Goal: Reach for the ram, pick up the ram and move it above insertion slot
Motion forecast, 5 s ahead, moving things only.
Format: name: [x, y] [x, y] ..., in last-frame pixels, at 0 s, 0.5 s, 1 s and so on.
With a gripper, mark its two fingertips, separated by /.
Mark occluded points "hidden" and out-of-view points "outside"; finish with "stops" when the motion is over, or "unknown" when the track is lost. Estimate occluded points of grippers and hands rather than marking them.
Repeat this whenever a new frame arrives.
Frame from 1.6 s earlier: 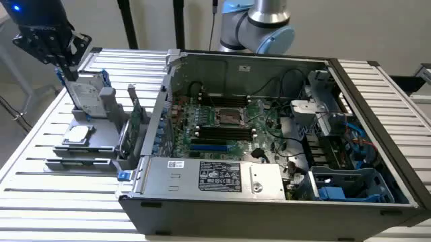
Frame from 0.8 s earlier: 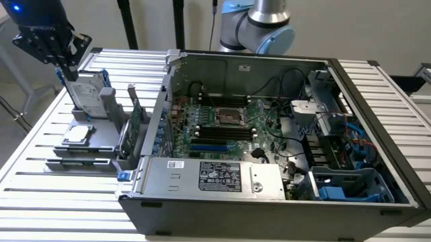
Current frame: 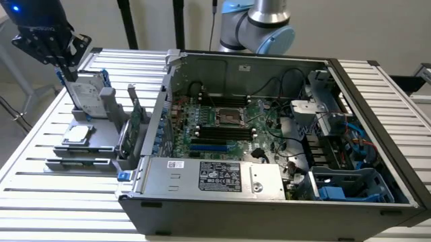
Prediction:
black two-finger gripper: [71, 81]/[75, 80] [66, 89]/[70, 87] [61, 96]/[66, 94] [60, 99]/[64, 97] [58, 102]/[63, 99] [56, 104]/[61, 102] [55, 107]/[59, 104] stops

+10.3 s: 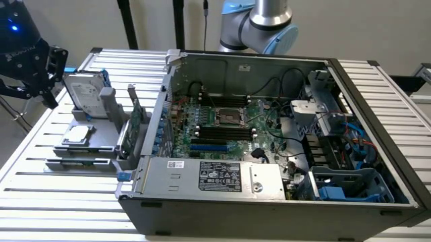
black two-finger gripper: [51, 108]/[56, 106] [51, 108]/[56, 105] [51, 108]/[56, 105] [51, 108]/[55, 105] [51, 108]/[55, 105] [51, 108]/[55, 105] [51, 108]/[55, 104] [50, 108]/[54, 104] [50, 108]/[54, 104] [47, 111]/[55, 101] [45, 115]/[56, 99]

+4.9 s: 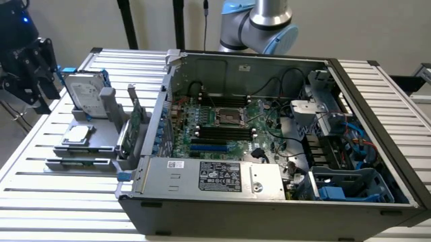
black two-finger gripper: [44, 114]/[56, 98] [45, 119]/[57, 103] [46, 124]/[58, 107] [47, 129]/[59, 111] [48, 134]/[60, 116] [50, 139]/[61, 120] [52, 143]/[63, 123] [55, 146]/[65, 126] [57, 149]/[67, 129] [60, 153]/[69, 132] [62, 155]/[70, 135]

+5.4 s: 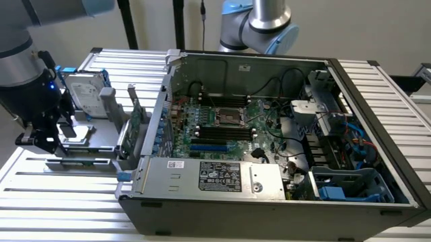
black two-finger gripper: [64, 157]/[71, 137] [66, 160]/[73, 140] [68, 162]/[76, 143] [71, 165]/[78, 145] [74, 167]/[80, 148] [76, 168]/[81, 150] [78, 170]/[83, 152] [79, 171]/[84, 153] [80, 171]/[85, 153] [80, 171]/[86, 154] [82, 170]/[86, 157]

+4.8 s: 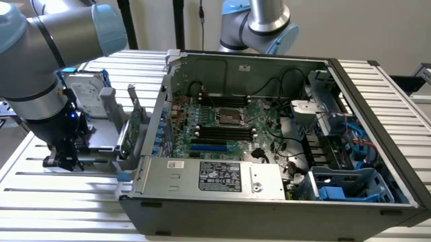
green RAM stick: [79, 163] [79, 163] [79, 163] [79, 163] [79, 163] [79, 163] [78, 161] [75, 158] [72, 153] [69, 147] [67, 144]
black two-finger gripper: [81, 171]/[86, 155] [84, 168]/[87, 159] [86, 166]/[87, 162] [86, 165]/[88, 162] [86, 165]/[88, 162] [86, 164]/[87, 161] [85, 162]/[86, 159] [82, 159]/[83, 156] [78, 154]/[79, 151] [75, 148]/[77, 145] [73, 145]/[75, 142]

